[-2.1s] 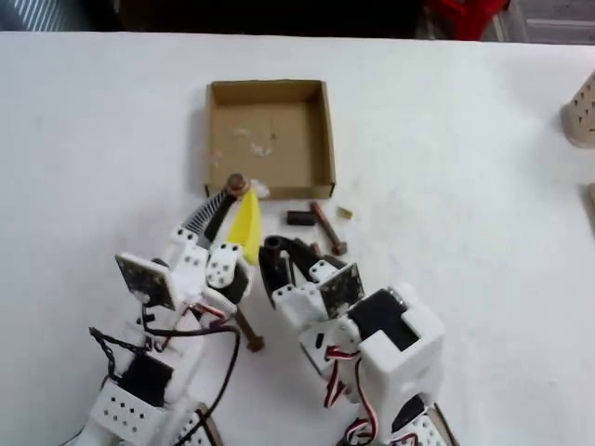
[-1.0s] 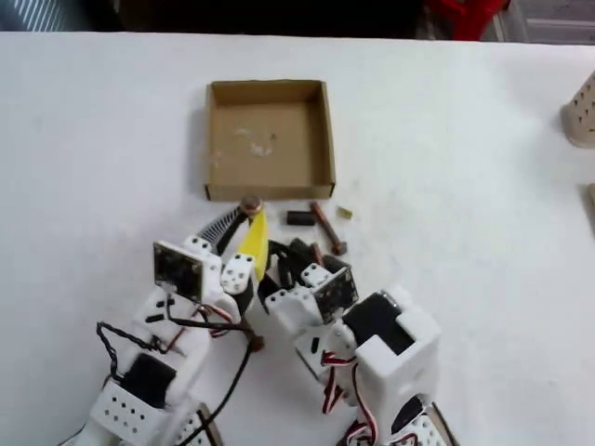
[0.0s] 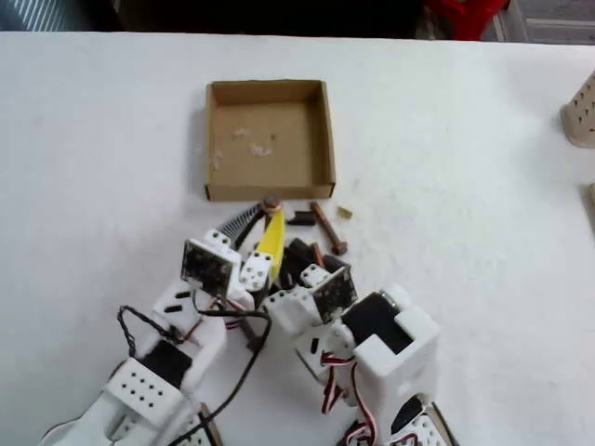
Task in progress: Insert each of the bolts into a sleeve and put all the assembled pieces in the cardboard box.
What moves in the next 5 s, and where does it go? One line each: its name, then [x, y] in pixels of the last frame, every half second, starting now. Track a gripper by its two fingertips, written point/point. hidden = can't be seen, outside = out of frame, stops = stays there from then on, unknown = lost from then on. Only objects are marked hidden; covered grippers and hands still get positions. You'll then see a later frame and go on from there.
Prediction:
copper-colored bolt: [271, 213] [268, 215] [264, 217] [260, 222] [259, 232] [258, 243] [262, 245] [263, 252] [263, 252] [264, 252] [271, 249]
left gripper: [265, 204]/[282, 209] [262, 207]/[279, 213] [258, 209]/[275, 215] [255, 214]/[272, 220] [253, 225]/[270, 231] [251, 236]/[269, 242] [250, 236]/[276, 246] [228, 234]/[288, 252] [229, 210]/[283, 227] [192, 199]/[216, 203] [163, 223]/[175, 223]

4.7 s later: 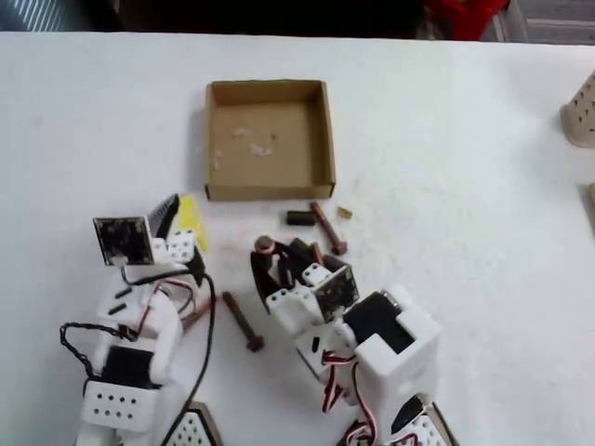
copper-colored bolt: [265, 252] [275, 245] [287, 232] [293, 199] [298, 165] [304, 131] [310, 129] [309, 154] [308, 159] hidden hidden
black sleeve: [266, 254] [275, 246] [287, 233] [293, 199] [298, 164] [304, 130] hidden hidden [307, 157] hidden hidden
left gripper: [177, 194]/[189, 194] [159, 239]/[170, 238] [158, 266]/[170, 265] [157, 277]/[169, 277] [156, 289]/[168, 289] [154, 300]/[166, 301] stops
right gripper: [253, 253]/[275, 244] [263, 245]/[284, 237] [275, 232]/[297, 226] [280, 199]/[303, 193] [286, 166]/[309, 161] [291, 133]/[314, 128] [300, 127]/[319, 122] [300, 151]/[319, 147] [297, 160]/[321, 155] [294, 179]/[318, 171] [291, 199]/[315, 187]

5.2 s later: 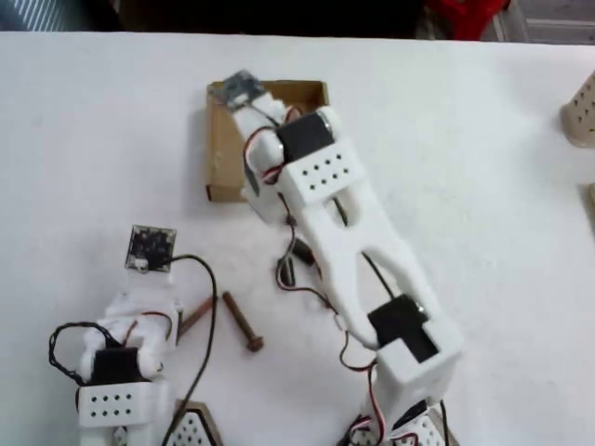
left gripper: [154, 300]/[166, 301] [154, 300]/[166, 301] [154, 300]/[166, 301] [154, 300]/[166, 301] [154, 300]/[166, 301] [154, 300]/[166, 301] [154, 300]/[166, 301] [154, 300]/[166, 301] [153, 300]/[165, 301] [150, 301]/[162, 302] [141, 302]/[154, 303]
right gripper: [290, 206]/[313, 193] [303, 232]/[317, 213] [306, 236]/[311, 211] [304, 234]/[305, 208] [302, 232]/[300, 207] [301, 227]/[301, 209] [301, 224]/[303, 209] [315, 219]/[325, 208] [357, 254]/[372, 248] [395, 295]/[413, 291] [411, 303]/[428, 300]

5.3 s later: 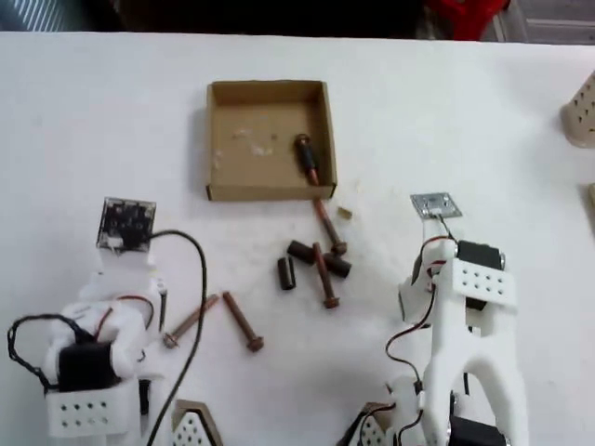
left gripper: [136, 303]/[149, 304] [170, 297]/[182, 303] [234, 328]/[242, 339] [244, 311]/[254, 323] [254, 293]/[266, 307] [253, 290]/[271, 311] [252, 288]/[269, 317] [257, 284]/[265, 319] [261, 283]/[265, 320] [266, 283]/[271, 317] [271, 285]/[278, 310]
right gripper: [421, 308]/[438, 306] [430, 316]/[447, 316] [437, 321]/[454, 322] stops

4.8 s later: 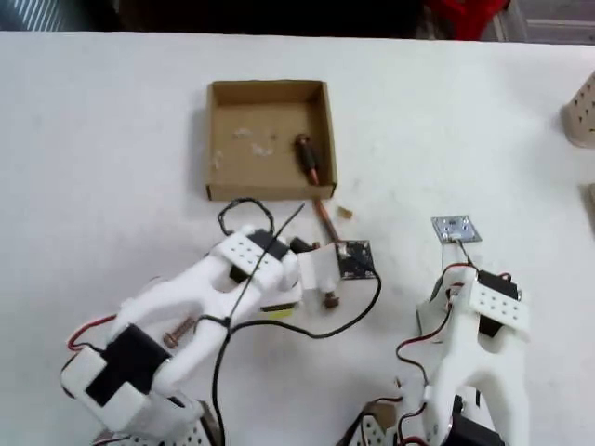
black sleeve: hidden hidden hidden hidden hidden [343, 216] [318, 205] [315, 207] [292, 215] [273, 229] [266, 232]
copper-colored bolt: hidden [263, 303] [221, 272] [172, 251] [152, 245] [150, 244] [151, 246] [151, 244] [151, 244] [151, 244] [148, 232]
left gripper: [271, 282]/[277, 314] [271, 288]/[280, 303] [220, 256]/[236, 262] [164, 236]/[180, 236] [143, 232]/[159, 230] [140, 231]/[156, 229] [141, 234]/[157, 230] [141, 232]/[157, 229] [141, 232]/[157, 229] [141, 232]/[157, 229] [138, 220]/[154, 217]
right gripper: [435, 323]/[452, 324] [435, 323]/[452, 324] [435, 323]/[452, 324] [422, 310]/[438, 308] [391, 259]/[409, 258] [334, 218]/[353, 215] [306, 209]/[327, 203] [304, 206]/[325, 200] [280, 215]/[301, 208] [260, 230]/[282, 222] [254, 234]/[277, 226]

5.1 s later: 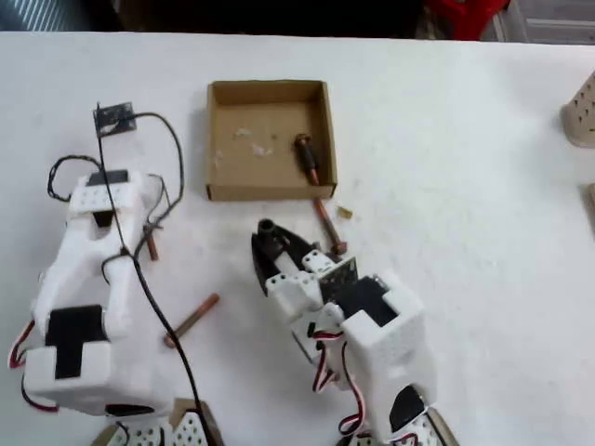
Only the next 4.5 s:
black sleeve: [266, 232] [266, 232] [266, 232] [260, 241] [257, 239] [258, 239] [259, 241] [258, 244] hidden hidden
copper-colored bolt: [147, 230] hidden [196, 185] [216, 185] [222, 183] [229, 189] [236, 198] [248, 196] [264, 201] [262, 206]
left gripper: [138, 217]/[153, 214] [164, 187]/[179, 184] [192, 177]/[209, 172] [210, 177]/[229, 173] [216, 175]/[235, 172] [222, 182]/[241, 180] [229, 191]/[249, 190] [242, 189]/[260, 191] [260, 192]/[279, 196] [258, 197]/[277, 202]
right gripper: [254, 234]/[276, 227] [254, 234]/[276, 227] [254, 234]/[276, 227] [248, 244]/[269, 235] [246, 242]/[266, 233] [247, 242]/[267, 234] [248, 244]/[268, 236] stops

